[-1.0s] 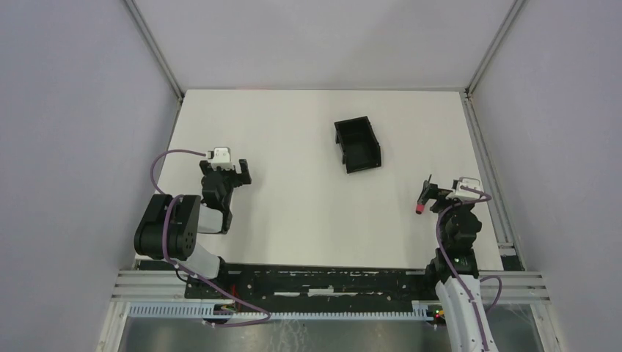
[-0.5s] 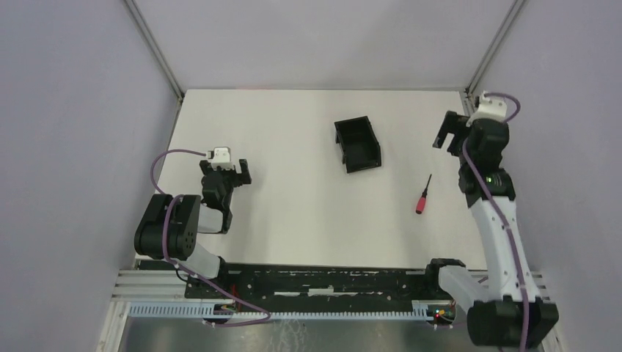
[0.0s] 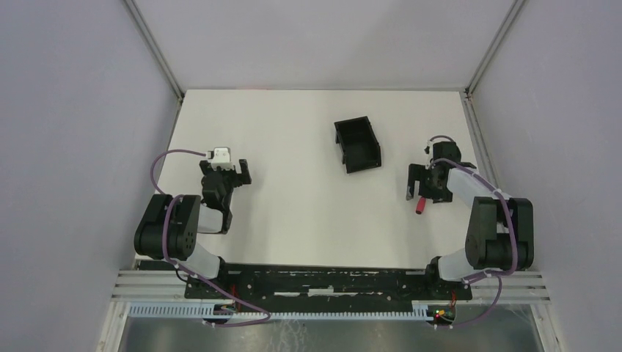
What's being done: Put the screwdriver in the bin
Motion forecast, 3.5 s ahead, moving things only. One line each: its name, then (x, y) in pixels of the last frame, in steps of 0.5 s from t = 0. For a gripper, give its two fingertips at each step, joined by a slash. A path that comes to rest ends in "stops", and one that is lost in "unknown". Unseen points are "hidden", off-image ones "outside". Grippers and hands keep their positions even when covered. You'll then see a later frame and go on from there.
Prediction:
red-handled screwdriver: (424, 195) (425, 189) (428, 133) (352, 126) (355, 134) (359, 148) stops
robot's right gripper: (408, 196)/(433, 200) (426, 188)/(426, 188) (431, 131)/(431, 131) (354, 126)/(354, 126) (355, 134)/(355, 133) (350, 140)/(362, 131) (355, 120)/(380, 106) (401, 153)/(430, 149)

